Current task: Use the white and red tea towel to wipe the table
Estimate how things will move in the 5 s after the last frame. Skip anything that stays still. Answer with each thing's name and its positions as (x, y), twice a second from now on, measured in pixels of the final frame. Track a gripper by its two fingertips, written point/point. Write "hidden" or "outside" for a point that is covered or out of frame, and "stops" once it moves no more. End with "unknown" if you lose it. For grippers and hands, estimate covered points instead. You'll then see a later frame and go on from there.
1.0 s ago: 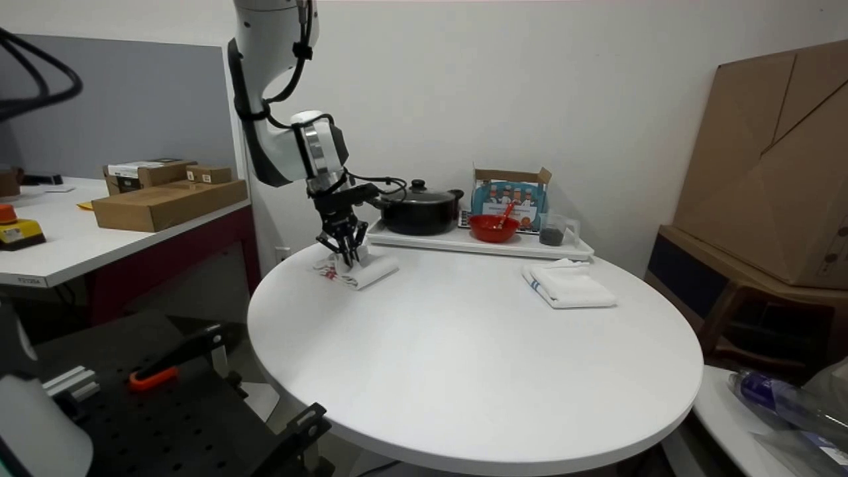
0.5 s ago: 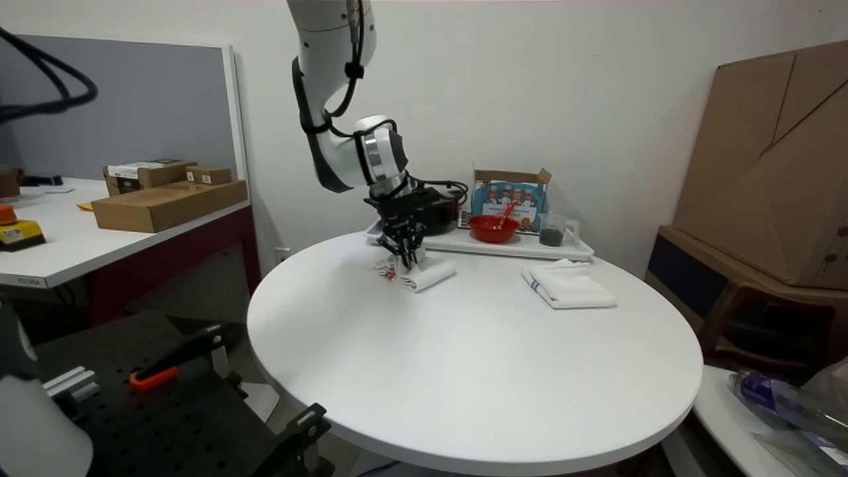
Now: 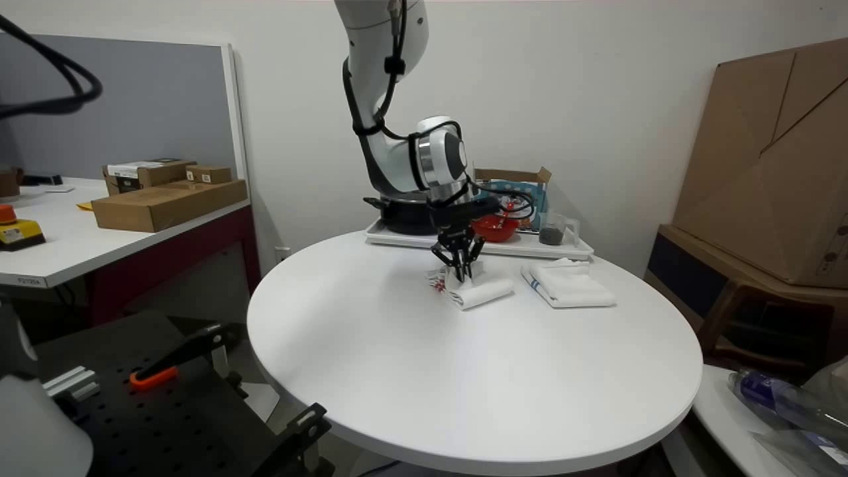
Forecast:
white and red tea towel: (470, 286) (457, 294) (390, 288) (330, 283) (305, 286) (374, 305) (462, 329) (482, 339) (452, 329) (388, 305) (353, 299)
gripper: (466, 279)/(463, 280) (455, 287)/(452, 288) (389, 280)/(386, 281) (324, 276)/(321, 276) (305, 278)/(301, 279) (371, 296)/(368, 297) (458, 313)/(454, 314) (493, 321)/(489, 322) (450, 321)/(446, 322) (385, 291)/(382, 292) (345, 289)/(342, 289)

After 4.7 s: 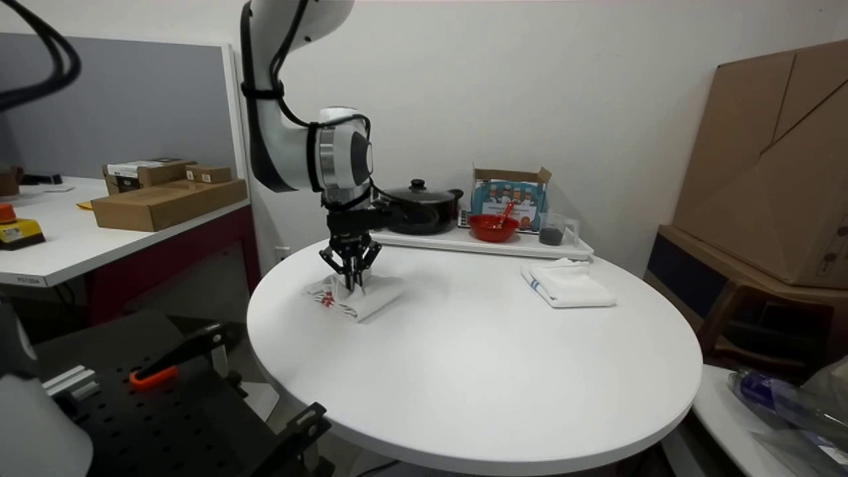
white and red tea towel: (354, 295) (352, 302) (398, 319) (459, 341) (434, 343) (387, 340) (340, 337) (307, 318) (295, 288) (333, 271) (390, 276)
gripper: (358, 288)/(354, 289) (349, 292)/(345, 293) (391, 307)/(387, 308) (460, 327)/(455, 327) (476, 341)/(472, 342) (428, 339)/(424, 340) (348, 326)/(344, 326) (312, 309)/(308, 310) (300, 281)/(296, 282) (331, 265)/(328, 266) (398, 266)/(385, 270)

